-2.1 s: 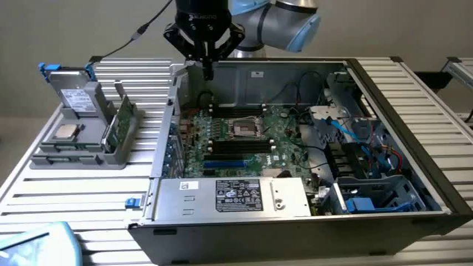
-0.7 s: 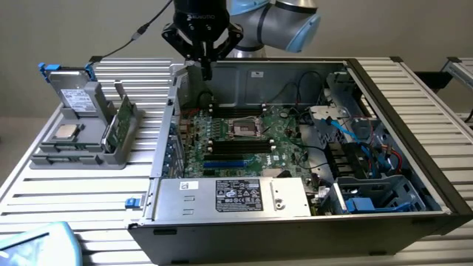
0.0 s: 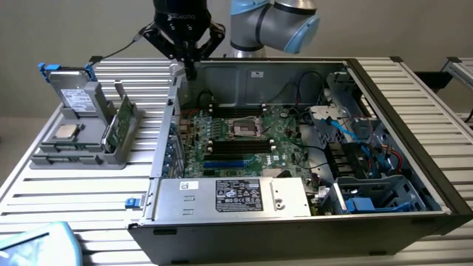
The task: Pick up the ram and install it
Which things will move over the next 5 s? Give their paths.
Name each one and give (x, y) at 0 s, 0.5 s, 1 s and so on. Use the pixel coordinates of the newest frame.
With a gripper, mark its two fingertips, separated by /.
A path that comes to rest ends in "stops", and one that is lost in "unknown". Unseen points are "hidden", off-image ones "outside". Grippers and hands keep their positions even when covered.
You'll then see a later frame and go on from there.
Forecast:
gripper: (192, 77)/(192, 77) (180, 77)/(180, 77) (168, 77)/(167, 77) (155, 76)/(155, 76) (142, 76)/(142, 76) (130, 76)/(130, 76) (117, 76)/(117, 76) (104, 76)/(103, 76) (90, 76)/(89, 76) (75, 77)/(75, 77) (64, 77)/(64, 77)

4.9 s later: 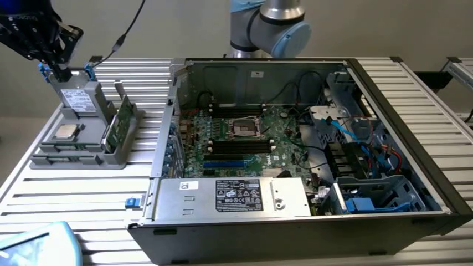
gripper: (66, 77)/(65, 77) (57, 78)/(57, 78) (50, 79)/(49, 79) (45, 82)/(45, 82) (40, 85)/(40, 85) (39, 87)/(39, 87) stops

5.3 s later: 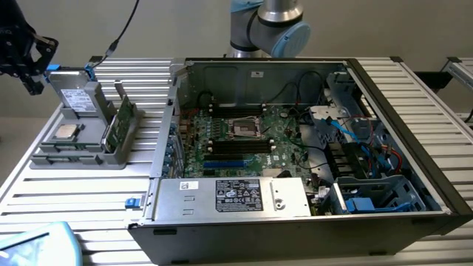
gripper: (37, 90)/(37, 90) (38, 92)/(38, 92) (39, 95)/(39, 95) (40, 98)/(40, 98) (41, 100)/(41, 100) (42, 103)/(42, 103) (43, 105)/(43, 105) stops

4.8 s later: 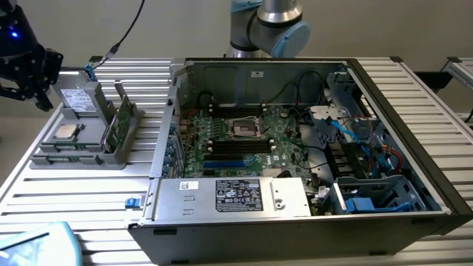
gripper: (45, 106)/(45, 107) (46, 108)/(45, 108) (46, 109)/(46, 110) (47, 111)/(46, 111) (46, 112)/(46, 112) (46, 113)/(45, 113) (45, 114)/(45, 114) (45, 115)/(45, 115) (45, 115)/(45, 115) (47, 113)/(43, 118) (48, 110)/(41, 120)

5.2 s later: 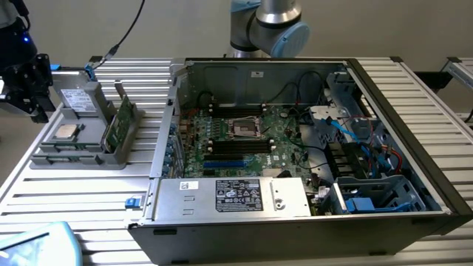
gripper: (48, 110)/(41, 120) (48, 110)/(41, 120) (48, 110)/(41, 120) (48, 110)/(42, 120) (50, 113)/(44, 123) (53, 117)/(46, 127) (55, 120)/(49, 130) (57, 123)/(51, 133) (59, 126)/(54, 136) (61, 129)/(56, 139) (63, 132)/(58, 142)

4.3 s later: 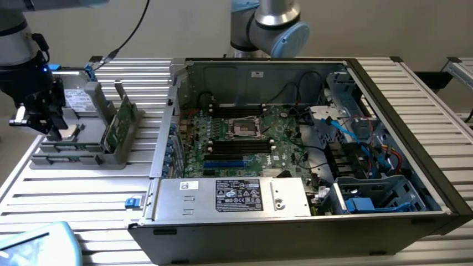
gripper: (61, 128)/(55, 138) (62, 131)/(57, 141) (64, 134)/(59, 144) (65, 137)/(60, 147) (65, 140)/(59, 149) (66, 143)/(60, 152) (66, 147)/(61, 157) (68, 147)/(63, 157) (69, 149)/(65, 159) stops

